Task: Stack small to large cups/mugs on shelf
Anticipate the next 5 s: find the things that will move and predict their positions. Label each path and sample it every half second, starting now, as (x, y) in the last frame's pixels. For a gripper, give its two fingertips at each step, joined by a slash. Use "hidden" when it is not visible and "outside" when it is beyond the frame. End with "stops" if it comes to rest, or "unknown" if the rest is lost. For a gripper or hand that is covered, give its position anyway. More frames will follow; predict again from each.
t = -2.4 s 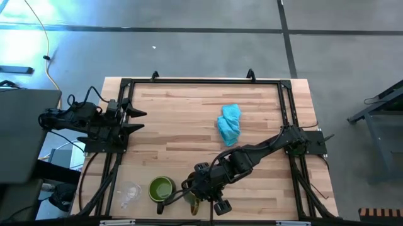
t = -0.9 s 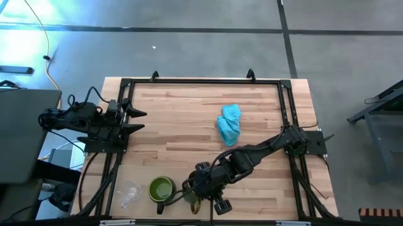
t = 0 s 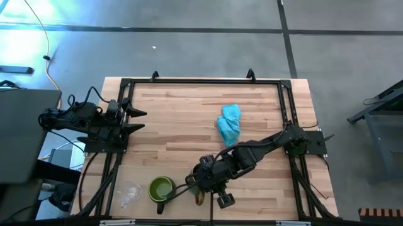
olive mug with brown interior: (199, 183) (198, 184) (196, 184) (195, 185) (195, 187) stops
robot's right gripper: (206, 191)/(206, 191) (206, 192)/(205, 189) (204, 193)/(202, 189) (203, 194)/(201, 188) (204, 197)/(201, 191) (204, 198)/(202, 193) (199, 191)/(198, 185) (196, 182)/(194, 176) (197, 174)/(195, 168) stops

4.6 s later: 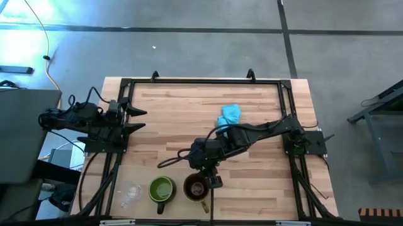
robot's right gripper: (197, 175)/(196, 170) (197, 176)/(196, 171) (197, 176)/(197, 173) (198, 176)/(198, 175) (197, 174)/(197, 172) (196, 175)/(197, 173) (198, 176)/(198, 174) (199, 176)/(199, 175) (200, 177)/(201, 175) (201, 179)/(201, 179) (201, 181)/(202, 179)

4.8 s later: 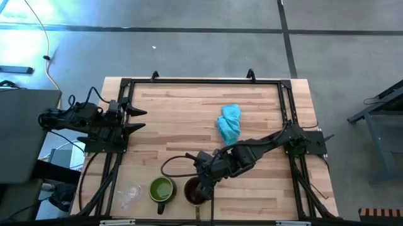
robot's right gripper: (201, 181)/(202, 179) (200, 181)/(201, 179) (199, 180)/(200, 178) (200, 179)/(201, 176) (200, 179)/(202, 176) (200, 179)/(202, 176) (199, 180)/(202, 174) (198, 180)/(201, 174) (198, 180)/(201, 175) (200, 178)/(203, 172) (202, 175)/(205, 169)

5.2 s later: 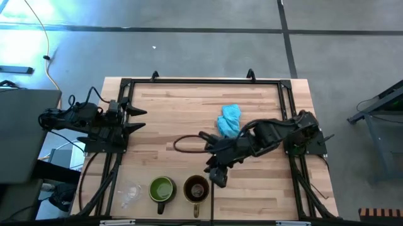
robot's left gripper: (147, 113)/(146, 124) (147, 113)/(146, 124) (146, 110)/(144, 121) (142, 107)/(138, 118) (133, 99)/(130, 112) (131, 98)/(127, 111) (130, 98)/(127, 111) (135, 98)/(133, 112) (138, 107)/(134, 122) (129, 108)/(124, 124) (130, 107)/(125, 123)
robot's right gripper: (204, 172)/(207, 166) (216, 162)/(216, 155) (229, 141)/(227, 132) (250, 117)/(249, 107) (276, 100)/(276, 90) (297, 90)/(297, 80) (320, 110)/(316, 101) (319, 133)/(313, 125) (324, 140)/(318, 133) (320, 144)/(313, 137) (312, 151)/(305, 144)

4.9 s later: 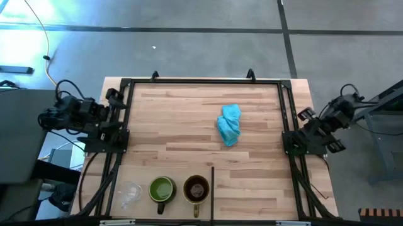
robot's left gripper: (129, 108)/(125, 123) (132, 109)/(128, 124) (139, 113)/(134, 127) (139, 117)/(132, 130) (141, 122)/(134, 135) (141, 119)/(136, 132) (145, 114)/(139, 126) (151, 117)/(145, 128) (152, 121)/(145, 131) (155, 120)/(151, 131) (162, 126)/(159, 135)
robot's right gripper: (314, 148)/(308, 142) (299, 157)/(293, 151) (293, 161)/(287, 155) (293, 162)/(287, 156) (287, 157)/(281, 151) (280, 146)/(275, 140) (275, 141)/(270, 135) (263, 135)/(260, 129) (266, 137)/(262, 132) (257, 135)/(255, 130) (253, 131)/(252, 126)

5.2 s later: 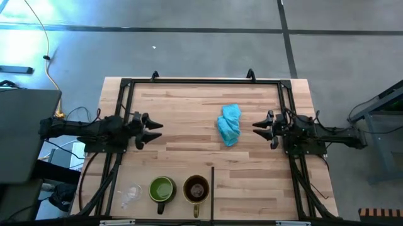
robot's left gripper: (163, 126)/(162, 134) (160, 127)/(157, 139) (156, 128)/(152, 141) (159, 130)/(156, 142) stops

